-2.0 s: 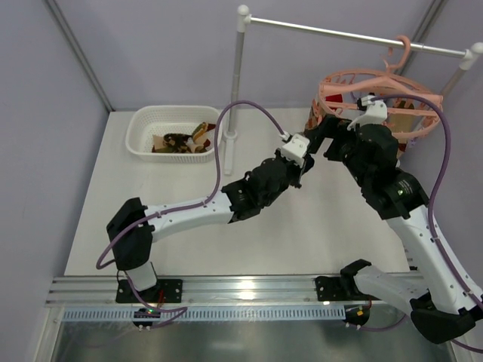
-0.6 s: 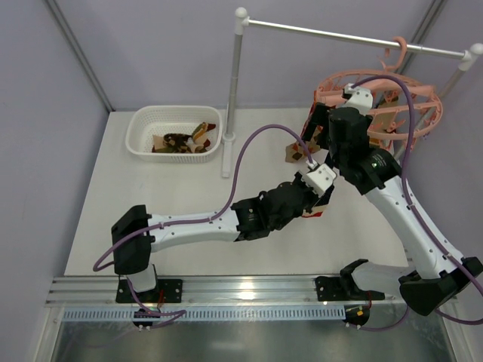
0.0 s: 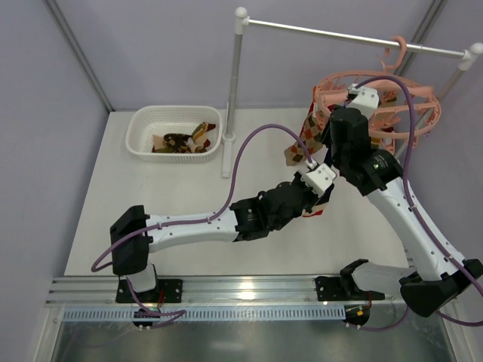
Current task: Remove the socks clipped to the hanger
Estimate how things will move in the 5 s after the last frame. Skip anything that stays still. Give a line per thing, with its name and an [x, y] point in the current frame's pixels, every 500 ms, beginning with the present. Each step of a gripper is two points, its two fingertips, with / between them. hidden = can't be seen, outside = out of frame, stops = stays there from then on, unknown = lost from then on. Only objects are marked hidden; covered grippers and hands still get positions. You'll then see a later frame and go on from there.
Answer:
navy sock with red toe: [323, 186] [320, 178] [300, 167] [248, 151] [205, 131] [176, 133] [174, 140] stops
red patterned sock: [314, 111] [310, 114] [316, 115] [328, 113] stops
robot's left gripper: [322, 182]/[322, 182] [322, 187]/[322, 187] [297, 175]/[297, 175] [246, 140]/[246, 140] [207, 117]/[207, 117] [167, 111]/[175, 108] [157, 117]/[181, 107] [205, 130]/[230, 124] [265, 145]/[286, 149] [289, 131]/[308, 141] [301, 130]/[312, 137]
robot's right gripper: [331, 126]/[342, 129] [339, 128]/[345, 129] [319, 136]/[351, 143] [310, 159]/[339, 163] [302, 178]/[330, 180] [306, 179]/[333, 182] [309, 178]/[336, 181] [324, 178]/[352, 183] [328, 177]/[356, 182] [319, 175]/[346, 177] [316, 173]/[342, 175]

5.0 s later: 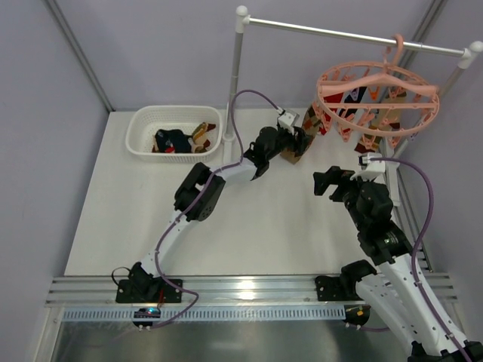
tan argyle sock: [302, 137] [298, 145] [307, 161] [319, 181] [323, 193] [322, 191] [323, 193] [324, 194] [321, 211] [311, 218] [267, 186]
red patterned sock: [328, 113] [325, 115] [319, 117] [311, 126] [309, 141] [309, 142] [309, 140] [309, 139] [310, 139] [308, 134] [309, 121]
navy sock with red toe: [352, 103] [349, 105] [344, 110] [335, 117] [324, 116] [322, 116] [322, 117] [323, 117] [323, 115] [323, 110] [329, 104]
brown sock with maroon toe: [381, 122] [381, 122] [376, 123] [369, 125] [358, 127] [355, 120] [354, 117] [354, 117] hidden [340, 121] [351, 115]
robot's left gripper: [300, 130]/[312, 137] [303, 142]/[303, 142] [310, 148]/[310, 148] [329, 184]/[329, 184] [325, 198]/[325, 198] [321, 199]/[321, 199] [322, 204]/[322, 204] [324, 204]/[324, 204] [325, 205]/[325, 205] [321, 206]/[321, 206] [264, 169]/[264, 169]
robot's right gripper: [316, 173]/[342, 175] [318, 173]/[345, 175] [324, 176]/[351, 179] [332, 177]/[360, 181] [336, 154]/[366, 156] [326, 143]/[357, 145] [320, 143]/[351, 147] [324, 137]/[354, 143] [342, 133]/[346, 134] [329, 132]/[356, 139] [318, 154]/[348, 159]

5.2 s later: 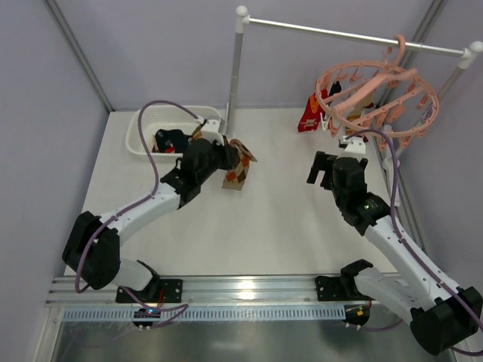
tan argyle sock: [239, 164] [172, 114] [160, 129] [158, 133] hidden [158, 133] stops
red patterned sock: [312, 112] [308, 125] [310, 115] [310, 121] [311, 119] [310, 121] [311, 117] [312, 119] [313, 117] [312, 128] [309, 140]
robot's left gripper: [236, 149]/[236, 149] [165, 93]/[165, 93] [155, 104]/[155, 104] [146, 115]/[170, 107] [168, 119]/[192, 112] [222, 132]/[245, 128] [280, 129]/[301, 133] [295, 121]/[314, 127] [304, 120]/[313, 123] [312, 130]/[312, 130] [306, 140]/[306, 140]
robot's right gripper: [313, 168]/[342, 172] [313, 180]/[341, 185] [313, 179]/[339, 183] [312, 179]/[339, 183] [315, 178]/[342, 182] [325, 177]/[352, 183] [332, 177]/[359, 182] [328, 176]/[355, 179] [320, 173]/[345, 175] [320, 173]/[346, 175] [325, 174]/[352, 177]

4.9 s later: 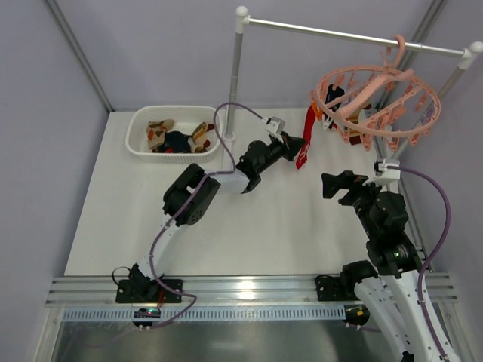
red patterned sock: [306, 137] [315, 149] [319, 169] [323, 190] [327, 164] [324, 140] [322, 153] [321, 140] [319, 143] [316, 148] [313, 159]
navy sock with red toe: [332, 106] [327, 104] [316, 121] [308, 139] [308, 140] [305, 129] [305, 128] [306, 125] stops
brown sock with maroon toe: [358, 117] [353, 118] [349, 119] [333, 120] [327, 114] [329, 104] stops
robot's left gripper: [306, 140]/[306, 140] [313, 152]/[313, 152] [317, 173]/[317, 173] [321, 197]/[321, 197] [332, 200]/[332, 200] [328, 199]/[328, 199] [287, 150]/[311, 165] [306, 149]/[323, 164] [311, 135]/[329, 149] [319, 133]/[333, 143] [322, 157]/[322, 157]
robot's right gripper: [324, 174]/[350, 176] [327, 175]/[353, 178] [326, 166]/[353, 165] [321, 153]/[346, 152] [335, 148]/[365, 152] [339, 150]/[370, 156] [341, 158]/[372, 164] [337, 162]/[368, 167] [337, 163]/[368, 167] [335, 163]/[366, 167] [334, 162]/[364, 166]

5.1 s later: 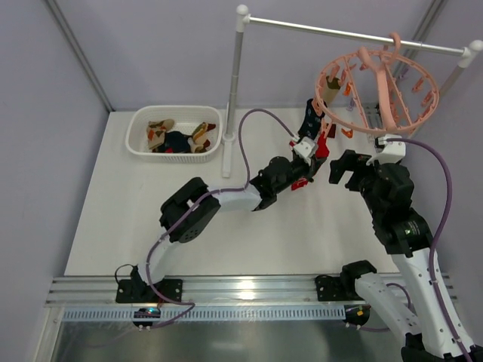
pink round clip hanger: [377, 91] [377, 98] [377, 100] [379, 106] [376, 107] [376, 106] [377, 105] [373, 98] stops
red patterned sock: [312, 162] [321, 175] [319, 185] [327, 206] [324, 204] [326, 198] [314, 193] [262, 192] [214, 162] [200, 138] [194, 131]
navy sock with red toe: [308, 125] [303, 136] [306, 138] [308, 150] [305, 155] [308, 158] [308, 158] [308, 156] [306, 152] stops
brown sock with maroon toe: [329, 104] [325, 115] [323, 117] [318, 121] [313, 125] [312, 127] [312, 127] [312, 123] stops
white hanging rack: [348, 84] [348, 84] [348, 86] [345, 93] stops
robot's left gripper: [327, 159]/[327, 159] [336, 164]/[336, 164] [327, 172]/[327, 172] [337, 197]/[337, 197] [336, 196]/[336, 196] [336, 197]/[336, 197] [334, 194]/[334, 194] [281, 172]/[281, 172] [215, 136]/[215, 136] [203, 108]/[203, 108] [201, 112]/[201, 112]
robot's right gripper: [332, 162]/[363, 166] [334, 157]/[366, 160] [334, 154]/[367, 158] [324, 145]/[356, 150] [327, 144]/[359, 150] [347, 146]/[350, 147] [342, 144]/[362, 148] [332, 159]/[363, 165] [317, 180]/[345, 183] [324, 178]/[352, 183] [324, 178]/[352, 182]

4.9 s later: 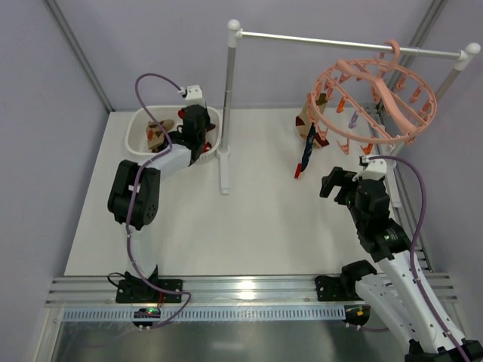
red patterned sock: [195, 130] [186, 134] stops
navy sock with red toe: [306, 152] [306, 152] [306, 152] [306, 152] [306, 152] [306, 152] [306, 152] [308, 155] [313, 166] [313, 178] [318, 190]
brown sock with maroon toe: [312, 122] [312, 122] [312, 122] [312, 122] [312, 122] [312, 122] [312, 122] [311, 123] [310, 125] [307, 132] [303, 142]
robot's left gripper: [201, 111]/[201, 111] [184, 119]/[207, 112] [182, 134]/[205, 125] [226, 149]/[252, 146] [268, 145]/[293, 148] [295, 143]/[317, 150] [301, 147]/[319, 152] [307, 160]/[307, 160] [320, 167]/[320, 167] [315, 187]/[315, 187] [317, 192]/[317, 192]
robot's right gripper: [324, 178]/[352, 182] [323, 178]/[351, 182] [323, 178]/[351, 182] [325, 178]/[353, 183] [331, 178]/[359, 182] [329, 177]/[357, 182] [327, 176]/[355, 181] [326, 175]/[354, 180] [330, 176]/[359, 180] [328, 156]/[357, 157] [326, 154]/[354, 158]

